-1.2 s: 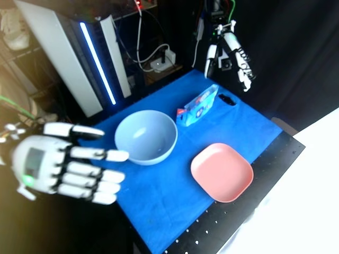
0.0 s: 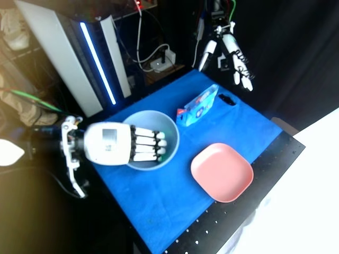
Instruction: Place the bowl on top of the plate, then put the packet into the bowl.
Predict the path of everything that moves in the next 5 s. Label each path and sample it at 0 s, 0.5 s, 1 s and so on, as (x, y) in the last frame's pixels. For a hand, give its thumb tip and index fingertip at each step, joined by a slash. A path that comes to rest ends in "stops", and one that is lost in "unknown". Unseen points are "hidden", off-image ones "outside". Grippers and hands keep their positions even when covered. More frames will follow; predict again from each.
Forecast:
light blue bowl: (149, 140) (155, 145) (162, 150) (185, 147) (213, 144) (223, 154) (237, 166) (232, 164) stops
blue packet: (198, 106) (198, 106) (198, 106) (198, 106) (198, 106) (198, 106) (198, 106) (198, 106) (198, 106) (199, 105) (206, 105)
left robot hand: (145, 133)/(164, 135) (149, 130)/(168, 128) (152, 127)/(172, 121) (177, 125)/(196, 122) (202, 128)/(218, 127) (208, 136)/(224, 135) (213, 142)/(235, 146) (190, 124)/(239, 130) (169, 101)/(216, 113) (151, 90)/(188, 97) (144, 96)/(173, 106)
right robot hand: (200, 70)/(237, 84) (200, 70)/(236, 84) (201, 70)/(235, 84) (200, 70)/(235, 84) (200, 71)/(235, 85) (201, 71)/(236, 85) (201, 71)/(236, 85) (199, 72)/(234, 84) (193, 76)/(225, 90) (194, 92)/(210, 111) (206, 94)/(217, 111)

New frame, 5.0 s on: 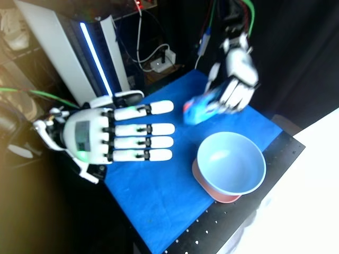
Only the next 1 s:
blue packet: (206, 105) (221, 130) (236, 156)
right robot hand: (206, 94)/(217, 111) (218, 110)/(240, 132) (230, 126)/(263, 154)

